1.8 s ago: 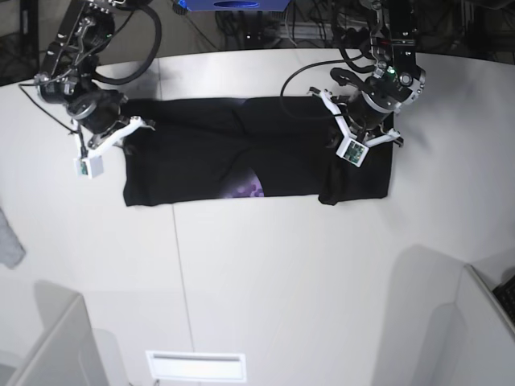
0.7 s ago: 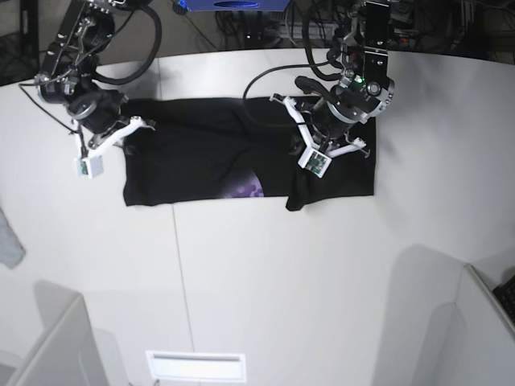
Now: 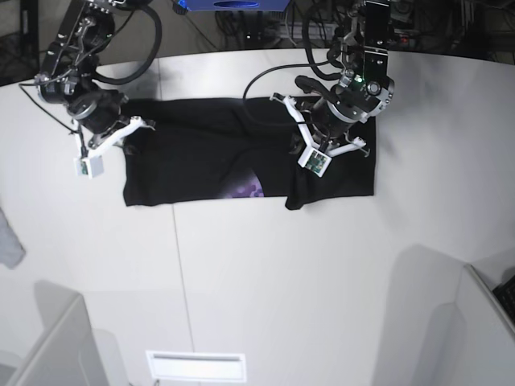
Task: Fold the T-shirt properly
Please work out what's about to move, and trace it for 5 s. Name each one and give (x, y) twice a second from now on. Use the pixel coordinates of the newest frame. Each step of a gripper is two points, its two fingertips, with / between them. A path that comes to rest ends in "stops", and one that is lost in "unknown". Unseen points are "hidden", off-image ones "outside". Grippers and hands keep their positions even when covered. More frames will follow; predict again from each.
black T-shirt with sun print: (249, 150) (249, 150) (249, 150) (249, 150) (249, 150) (249, 150) (242, 152) (246, 154) (264, 155) (276, 155) (286, 155)
robot's left gripper: (291, 153)/(288, 151) (265, 145)/(238, 125) (322, 145)/(321, 145) (437, 123)/(437, 123) (426, 121)/(426, 121) (396, 140)/(395, 140) (354, 153)/(354, 153) (336, 154)/(336, 154) (348, 154)/(347, 154) (354, 153)/(354, 153) (356, 153)/(355, 153)
robot's right gripper: (139, 158)/(138, 158) (139, 158)/(138, 158) (139, 164)/(137, 163) (134, 180)/(100, 166) (149, 171)/(116, 158) (156, 165)/(141, 159) (136, 163)/(134, 163) (165, 183)/(162, 182) (211, 183)/(209, 183) (250, 182)/(248, 183) (283, 180)/(280, 180)

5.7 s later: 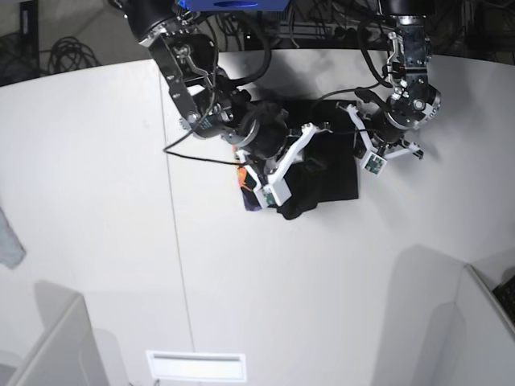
robot's left gripper: (357, 152)/(357, 152) (360, 148)/(360, 147) (403, 133)/(403, 133) (431, 126)/(430, 126) (432, 126)/(431, 126) (457, 122)/(457, 122) (464, 120)/(464, 120) (460, 126)/(460, 126) (428, 132)/(428, 132) (397, 161)/(357, 151) (377, 159)/(343, 157)
robot's right gripper: (320, 173)/(317, 173) (329, 169)/(326, 169) (334, 178)/(331, 178) (339, 173)/(337, 174) (348, 169)/(329, 173) (371, 163)/(346, 171) (405, 120)/(386, 139) (388, 156)/(376, 165) (262, 191)/(262, 191) (248, 164)/(248, 164) (223, 161)/(223, 161)

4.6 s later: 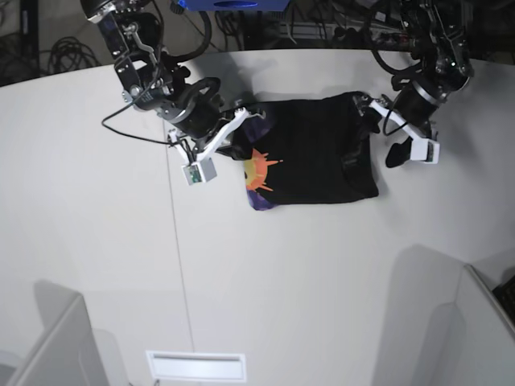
black T-shirt with sun print: (307, 151) (307, 151) (309, 151) (296, 146) (283, 134) (283, 129) (278, 128) (268, 130) (262, 134) (266, 141) (267, 141)
robot's left gripper: (383, 166)/(344, 154) (376, 159)/(341, 158) (348, 157)/(343, 157) (329, 158)/(324, 156) (310, 159)/(306, 154) (297, 160)/(295, 153) (276, 160)/(275, 153) (264, 160)/(264, 153) (266, 181)/(266, 159) (262, 249)/(253, 212) (342, 203)/(342, 203)
robot's right gripper: (248, 162)/(248, 162) (219, 162)/(219, 162) (188, 159)/(188, 159) (130, 153)/(130, 153) (104, 134)/(104, 134) (105, 120)/(105, 120) (109, 111)/(109, 111) (109, 111)/(109, 111) (110, 112)/(110, 112) (110, 113)/(110, 113) (116, 119)/(116, 119)

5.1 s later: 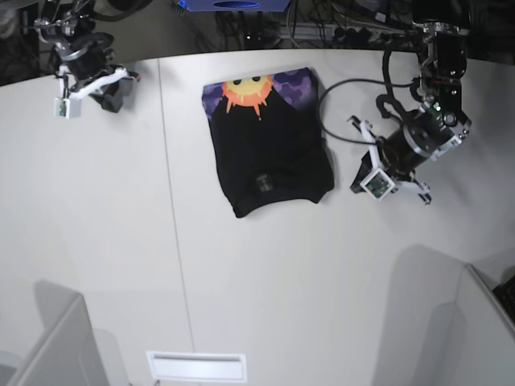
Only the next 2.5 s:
robot's left gripper: (354, 189)/(354, 189) (381, 130)/(381, 130) (375, 57)/(375, 57) outside outside (317, 13)/(317, 13)
robot's right gripper: (112, 116)/(112, 116) (107, 72)/(107, 72) (131, 15)/(131, 15) outside outside (197, 9)/(197, 9)

